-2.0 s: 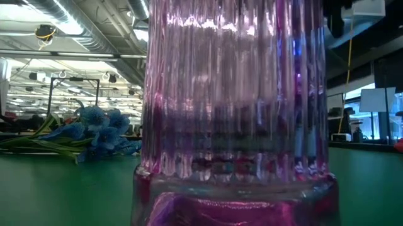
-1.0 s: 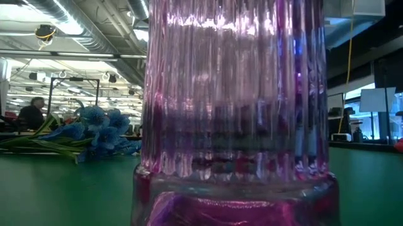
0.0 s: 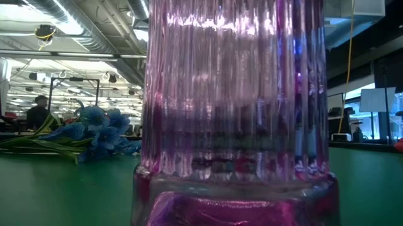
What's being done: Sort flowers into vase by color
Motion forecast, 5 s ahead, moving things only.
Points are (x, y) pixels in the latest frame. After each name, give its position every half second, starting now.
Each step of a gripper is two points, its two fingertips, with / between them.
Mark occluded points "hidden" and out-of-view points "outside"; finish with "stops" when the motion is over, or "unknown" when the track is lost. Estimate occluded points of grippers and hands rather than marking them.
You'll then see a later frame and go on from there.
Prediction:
pink ribbed glass vase: (236, 113) (228, 113) (225, 113) (224, 110) (224, 104) (224, 104) (224, 104) (224, 104) (224, 104) (224, 104) (236, 105)
blue flower bouquet: (81, 136) (81, 136) (81, 136) (81, 136) (81, 136) (82, 136) (91, 137) (115, 118) hidden hidden (232, 75)
robot's left gripper: outside outside outside outside outside (28, 111)/(16, 114) (67, 152)/(50, 160) (90, 130)/(90, 129) outside outside outside

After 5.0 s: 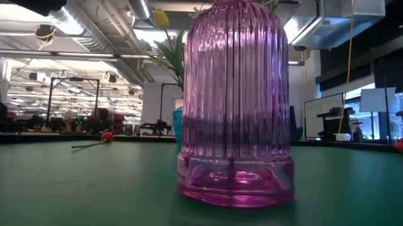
pink ribbed glass vase: (236, 105) (233, 108) (247, 113) (179, 113) (181, 113) (156, 106) (153, 103) (170, 105) stops
blue flower bouquet: (232, 75) (231, 82) (233, 85) hidden (181, 100) (162, 51) (161, 24) (177, 26) stops

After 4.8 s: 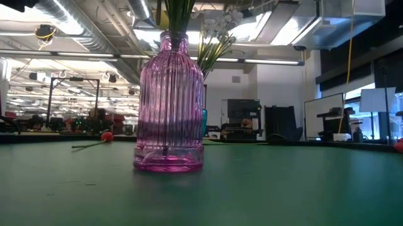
pink ribbed glass vase: (170, 105) (171, 105) (173, 105) (158, 110) (183, 114) (207, 113) stops
blue flower bouquet: (176, 26) (177, 26) (178, 26) (162, 28) (186, 29) (209, 29) stops
robot's left gripper: outside outside outside outside (200, 3)/(200, 3) (219, 14)/(219, 9) (208, 12)/outside outside outside outside outside
robot's right gripper: outside outside outside outside outside outside outside/(301, 10) (378, 64)/outside outside outside outside

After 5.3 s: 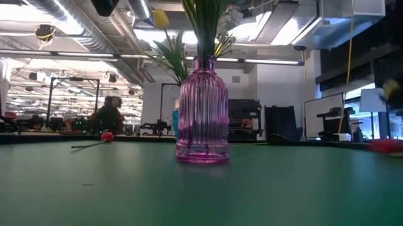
pink ribbed glass vase: (203, 113) (203, 113) (203, 113) (203, 113) (203, 113) (187, 113) (172, 113) (160, 114) (161, 114) (163, 114) (164, 114)
blue flower bouquet: (205, 29) (205, 29) (205, 29) (205, 29) (205, 29) (190, 29) (176, 30) (164, 30) (166, 30) stops
red tulip with green leaf: (387, 147) (356, 150) (349, 153) (315, 105) hidden hidden hidden hidden hidden hidden hidden
robot's left gripper: outside outside outside outside (111, 21)/outside (20, 70)/(45, 48) (36, 73)/(60, 52) (130, 52)/(136, 24) (160, 53)/(161, 31) (154, 56)/(152, 37) (147, 85)/(141, 74)
robot's right gripper: outside outside (348, 157)/(357, 160) (302, 108)/(303, 109) outside outside outside outside outside outside outside

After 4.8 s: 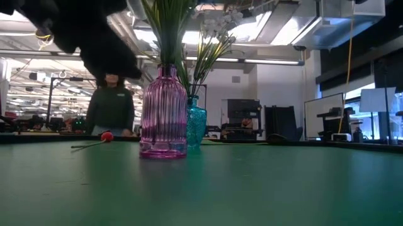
pink ribbed glass vase: (164, 114) (166, 115) (167, 115) (172, 115) (176, 115) (177, 115) (177, 115) (162, 115) (146, 115) stops
blue flower bouquet: (169, 31) (170, 32) (171, 33) (175, 33) (179, 33) (180, 33) (180, 33) (170, 33) (158, 33) (153, 33) (154, 32)
robot's left gripper: (141, 75)/(135, 61) (153, 84)/(149, 75) (152, 84)/(151, 77) (164, 90)/(167, 84) (166, 88)/(169, 81) (163, 83)/(163, 73) (172, 89)/(174, 76) (180, 85)/(184, 70) (175, 82)/(179, 67) (159, 87)/(160, 77) (157, 89)/(157, 82)

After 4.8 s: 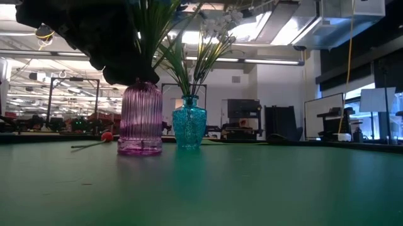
pink ribbed glass vase: (142, 114) (152, 113) (163, 112) (172, 105) (169, 108) (165, 114) (161, 116) (156, 116) (151, 116) (132, 115) (126, 113)
blue flower bouquet: (150, 33) (159, 32) (167, 31) (169, 28) (170, 30) (168, 34) (165, 35) (160, 35) (156, 35) (141, 34) (137, 33)
red tulip with green leaf: hidden hidden hidden (188, 18) (184, 23) (184, 29) (181, 30) (177, 30) (173, 30) (157, 29) (153, 28)
robot's left gripper: (157, 89)/(158, 81) (162, 86)/(163, 81) (180, 83)/(181, 79) (185, 77)/(187, 72) (187, 74)/(189, 69) (177, 90)/(180, 85) (161, 101)/(167, 92) (162, 100)/(169, 88) (160, 101)/(167, 87) (142, 99)/(146, 86) (139, 93)/(141, 83)
robot's right gripper: outside outside outside (195, 1)/(195, 1) (191, 6)/(199, 16) outside outside outside outside outside outside/(258, 0)

